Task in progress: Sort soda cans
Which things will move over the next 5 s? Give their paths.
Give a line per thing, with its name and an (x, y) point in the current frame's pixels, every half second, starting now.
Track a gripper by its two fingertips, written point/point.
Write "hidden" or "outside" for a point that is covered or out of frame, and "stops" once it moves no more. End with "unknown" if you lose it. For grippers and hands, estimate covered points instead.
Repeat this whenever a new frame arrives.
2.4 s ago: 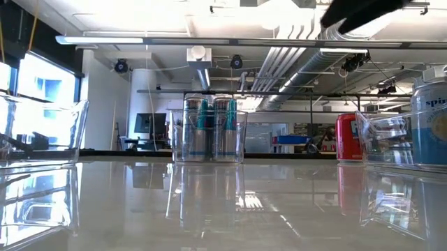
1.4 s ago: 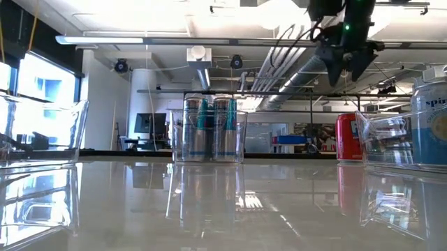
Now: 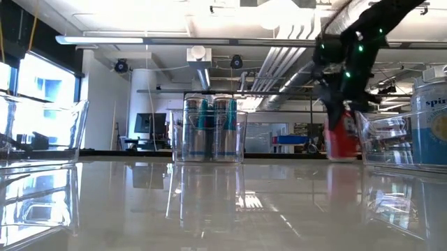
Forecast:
red Fanta can: (341, 136) (298, 98) (180, 61) (146, 96) (129, 111) (124, 113) stops
robot's left gripper: outside outside outside outside outside outside outside (79, 3)/outside (96, 21)/outside (145, 44)/(124, 14) (147, 82)/(123, 64)
robot's right gripper: (332, 130)/(347, 129) (293, 83)/(305, 95) (182, 33)/(197, 63) (128, 76)/(151, 95) (122, 81)/(147, 100) (116, 75)/(141, 97) (126, 24)/(147, 49) (188, 3)/(200, 13) (267, 25)/(272, 19) (293, 47)/(300, 56) (305, 22)/(310, 42)

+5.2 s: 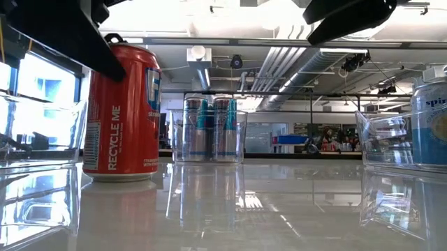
red Fanta can: (123, 112) (134, 82) (124, 23) (65, 17) (29, 60) (0, 96) (0, 103) (0, 111) stops
robot's left gripper: (147, 94)/(126, 79) (158, 91)/(145, 69) outside (75, 9)/outside (37, 62)/(34, 53) (13, 89)/(7, 79) (0, 100)/outside outside (1, 90)/outside outside outside
robot's right gripper: (305, 22)/(309, 42) (306, 17)/(310, 40) (313, 9)/(314, 35) (311, 10)/(313, 33) stops

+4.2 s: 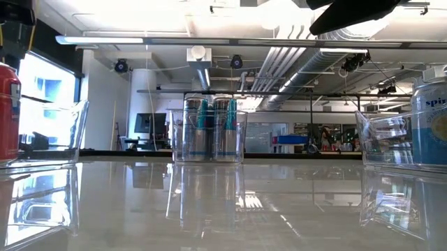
red Fanta can: (0, 114) (0, 114) (0, 114) (0, 114) (0, 114) (0, 114) (0, 114) (0, 114) (0, 114) (7, 115) (23, 117)
clear plastic bin: (24, 134) (24, 134) (24, 134) (24, 134) (24, 134) (24, 134) (24, 134) (24, 134) (24, 134) (28, 134) (36, 133)
robot's left gripper: (0, 91)/outside outside outside (1, 62)/outside (5, 52)/outside outside outside outside outside outside outside
robot's right gripper: (309, 7)/(311, 32) (309, 8)/(311, 32) (309, 7)/(311, 32) (308, 8)/(311, 32) (308, 8)/(311, 32) (298, 14)/(304, 35) (283, 26)/(292, 41) (287, 23)/(295, 39) stops

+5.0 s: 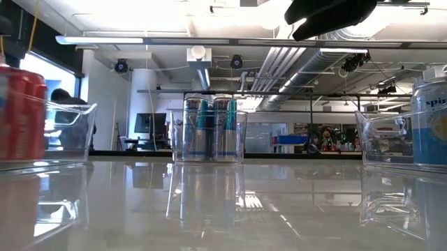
red Fanta can: (23, 117) (76, 120) (128, 123) (147, 129) stops
red Fanta can: (0, 115) (40, 119) (80, 123) (103, 127) stops
clear plastic bin: (36, 133) (72, 132) (107, 131) (125, 132) stops
silver and blue Red Bull can: (225, 130) (225, 130) (225, 130) (226, 130) (226, 130) (227, 130) (228, 129) (229, 129) (230, 128) (232, 127) (236, 127)
robot's left gripper: outside (48, 102)/(48, 102) (114, 112)/(114, 112) (139, 113)/(137, 114) (139, 99)/(131, 102) (134, 58)/(130, 59) (103, 44)/(100, 45) (73, 33)/(64, 32) (55, 27)/(48, 23) (25, 47)/(25, 41) (45, 88)/(50, 88)
robot's right gripper: (287, 22)/(294, 38) (290, 22)/(296, 39) (289, 40)/(288, 55) (215, 52)/(220, 60) (199, 86)/(207, 86) (205, 109)/(211, 108) (208, 125)/(210, 124) (211, 128)/(211, 128) (218, 123)/(217, 123) (220, 104)/(218, 106) (231, 46)/(228, 53)

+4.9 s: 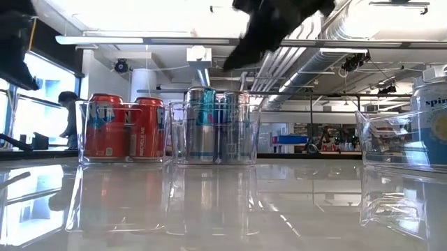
robot's left gripper: (31, 89)/(38, 89) (63, 98)/(64, 98) (101, 108)/(101, 108) (113, 128)/(113, 128) (123, 124)/(123, 124) (124, 87)/(124, 87) (137, 61)/(137, 61) (140, 64)/(140, 64) (138, 61)/(138, 61) (137, 57)/(137, 57) (137, 58)/(137, 58)
robot's right gripper: (226, 67)/(223, 73) outside (252, 1)/(249, 8) (259, 15)/(256, 22) (272, 90)/(278, 94) (298, 53)/(296, 59) (340, 54)/(337, 58) (373, 88)/(365, 88) outside outside outside

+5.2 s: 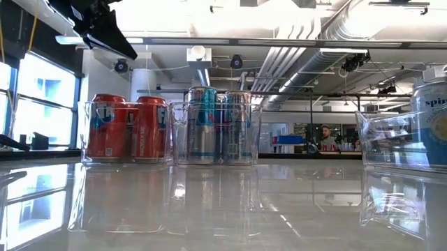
clear plastic bin: (419, 139) (419, 139) (409, 137) (358, 136) (306, 132) (301, 136) (301, 136) (302, 136) stops
blue and white Spindrift can: (436, 125) (436, 125) (416, 124) (347, 128) (290, 125) (281, 130) stops
blue and white Spindrift can: hidden hidden hidden (397, 129) (327, 130) (319, 131) (319, 131) (320, 131) stops
robot's left gripper: (137, 58)/(137, 58) (138, 61)/(138, 61) (139, 73)/(139, 73) (139, 74)/(139, 74) (139, 74)/(139, 74) (139, 74)/(139, 74) (139, 75)/(139, 75) (139, 75)/(139, 75) (114, 78)/(114, 78) stops
robot's right gripper: outside outside outside (368, 123)/(368, 123) (305, 121)/(305, 121) (294, 131)/(294, 131) (294, 123)/(293, 122) (295, 98)/(285, 100) (358, 64)/(348, 71) (349, 105)/(338, 104) (341, 120)/(338, 119)

